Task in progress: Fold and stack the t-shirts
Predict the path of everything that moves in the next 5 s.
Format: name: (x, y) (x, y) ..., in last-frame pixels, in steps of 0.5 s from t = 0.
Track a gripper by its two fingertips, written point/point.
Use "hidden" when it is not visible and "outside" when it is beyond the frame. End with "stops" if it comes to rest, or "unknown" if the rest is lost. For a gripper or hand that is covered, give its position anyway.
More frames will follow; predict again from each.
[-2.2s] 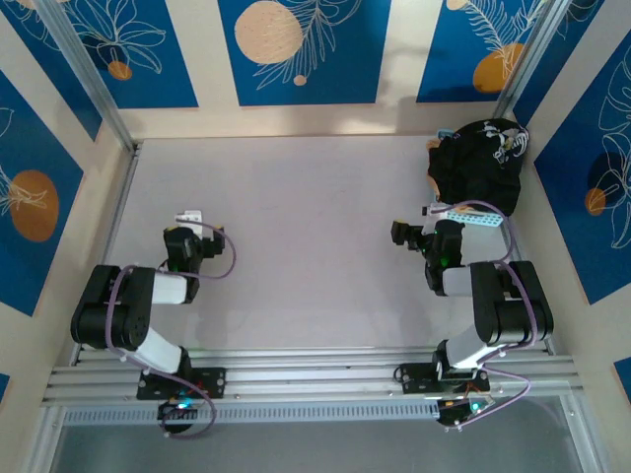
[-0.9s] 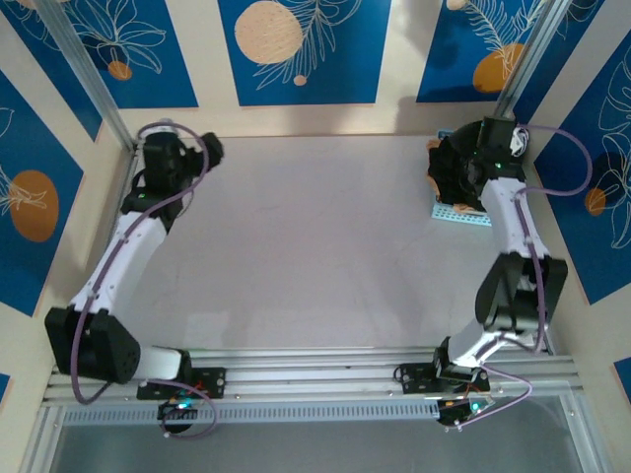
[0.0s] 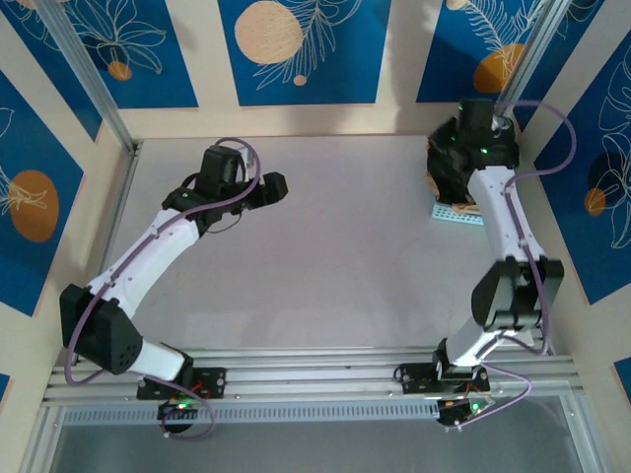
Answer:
black floral-print t-shirt: (474, 163) (361, 133) (336, 188) (315, 233) (310, 237) (306, 239) (305, 239) (315, 229) (316, 220) (291, 234) (283, 253)
robot's left gripper: (256, 195)/(283, 186) (216, 193)/(249, 182) (194, 221)/(228, 207) (245, 264)/(270, 240) (220, 228)/(246, 210) (279, 249)/(311, 262) (337, 247)/(359, 266) (370, 215)/(370, 215) (304, 135)/(304, 135) (227, 195)/(227, 194) (214, 216)/(214, 216)
robot's right gripper: (444, 136)/(446, 138) (355, 44)/(357, 45) (306, 199)/(308, 200) (329, 231)/(331, 232) (258, 225)/(270, 226) (361, 205)/(382, 221) (421, 224)/(437, 247) (423, 230)/(436, 250) (426, 220)/(443, 243) (346, 247)/(368, 263) (321, 272)/(345, 283)

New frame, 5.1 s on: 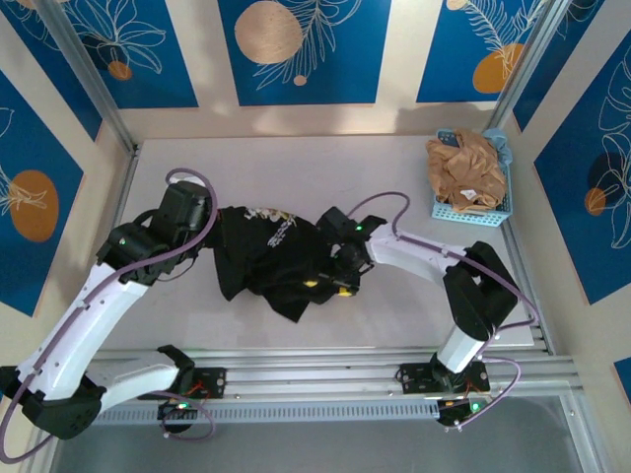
black floral-print t-shirt: (282, 256) (276, 249) (270, 242) (266, 215) (272, 185) (296, 206) (296, 226) (296, 225) (297, 224) (293, 221) (290, 219)
robot's left gripper: (212, 221)/(212, 221) (198, 231)/(198, 231) (188, 226)/(188, 226) (150, 155)/(150, 155) (138, 72)/(138, 72) (202, 146)/(228, 136) (189, 263)/(217, 256) (220, 243)/(240, 243) (211, 225)/(212, 225) (171, 180)/(171, 180) (157, 221)/(181, 211)
robot's right gripper: (312, 283)/(337, 291) (292, 317)/(311, 312) (306, 262)/(307, 262) (360, 164)/(361, 164) (421, 97)/(422, 97) (389, 118)/(407, 132) (361, 229)/(380, 241) (357, 263)/(373, 271) (389, 252)/(393, 254) (405, 222)/(407, 223) (374, 230)/(391, 239)

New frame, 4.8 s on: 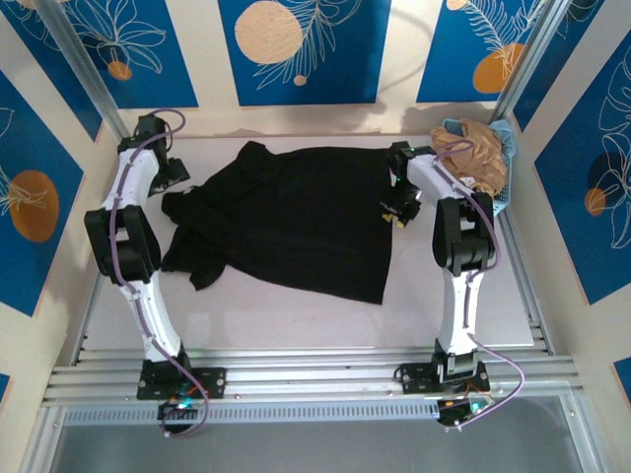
robot's left gripper: (157, 190)/(180, 180) (152, 260)/(175, 245) (151, 268)/(172, 251) (181, 282)/(204, 268) (193, 284)/(206, 279) (195, 276)/(195, 276) (194, 256)/(194, 256) (174, 266)/(198, 258) (191, 298)/(206, 291) (189, 221)/(189, 221) (100, 154)/(100, 154)
robot's right gripper: (391, 219)/(398, 223) (362, 278)/(383, 288) (372, 293)/(373, 293) (403, 257)/(403, 258) (402, 258)/(402, 259) (404, 256)/(405, 256) (414, 231)/(414, 232) (406, 238)/(407, 238) (406, 248)/(406, 249) (398, 218)/(399, 219) (421, 152)/(422, 153)

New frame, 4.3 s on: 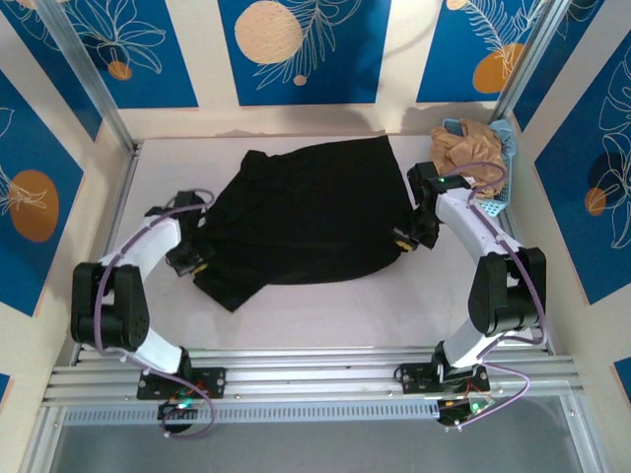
black floral-print t-shirt: (297, 220) (287, 220) (276, 221) (266, 222) (260, 179) (263, 167) (280, 201) (297, 236) (295, 236) (294, 233) (295, 228)
robot's left gripper: (198, 268)/(198, 268) (147, 172)/(147, 172) (39, 89)/(39, 89) (147, 96)/(147, 96) (45, 30)/(45, 30) (198, 294)/(198, 294) (214, 312)/(214, 312) (229, 315)/(229, 315) (200, 322)/(200, 322) (199, 308)/(199, 308) (196, 282)/(196, 282)
robot's right gripper: (403, 244)/(404, 245) (401, 163)/(401, 164) (438, 138)/(438, 138) (368, 109)/(368, 109) (416, 35)/(417, 35) (373, 227)/(374, 228) (395, 265)/(396, 266) (422, 294)/(423, 295) (421, 285)/(422, 285) (421, 274)/(422, 275) (420, 275)/(421, 275)

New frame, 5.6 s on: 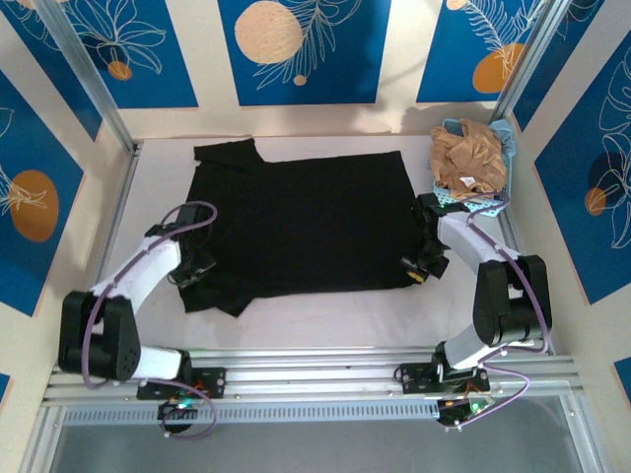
robot's left gripper: (197, 275)/(197, 275) (198, 313)/(198, 313) (202, 325)/(206, 323) (216, 314)/(231, 310) (200, 266)/(213, 259) (205, 233)/(217, 228) (173, 278)/(193, 267) (173, 304)/(188, 291) (190, 304)/(190, 304) (184, 309)/(184, 309) (185, 309)/(185, 309)
robot's right gripper: (416, 276)/(417, 276) (416, 276)/(417, 276) (422, 275)/(423, 275) (423, 278)/(424, 278) (422, 284)/(423, 285) (416, 282)/(417, 283) (413, 278)/(413, 278) (409, 277)/(410, 277) (411, 286)/(411, 286) (422, 290)/(436, 301) (424, 299)/(434, 310)

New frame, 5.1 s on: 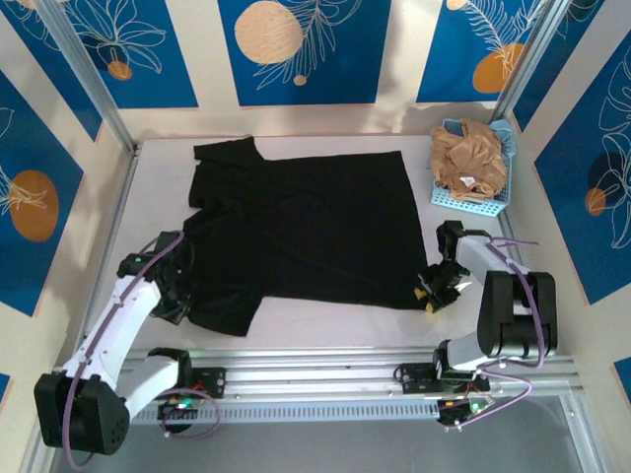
black floral-print t-shirt: (295, 235) (294, 235) (291, 242) (290, 244) (292, 234) (293, 225) (293, 222) (294, 219) stops
robot's left gripper: (185, 308)/(185, 308) (188, 308)/(188, 308) (181, 336)/(181, 336) (185, 326)/(185, 326) (188, 270)/(188, 269) (188, 230)/(188, 230) (194, 212)/(194, 212) (183, 212)/(183, 212) (182, 205)/(182, 205) (189, 201)/(189, 201) (194, 212)/(213, 202)
robot's right gripper: (421, 299)/(429, 307) (419, 305)/(422, 308) (427, 300)/(428, 301) (426, 302)/(427, 303) (429, 281)/(429, 282) (425, 256)/(425, 257) (422, 247)/(423, 248) (420, 240)/(421, 241) (417, 231)/(418, 232) (414, 228)/(414, 228) (402, 206)/(417, 216)

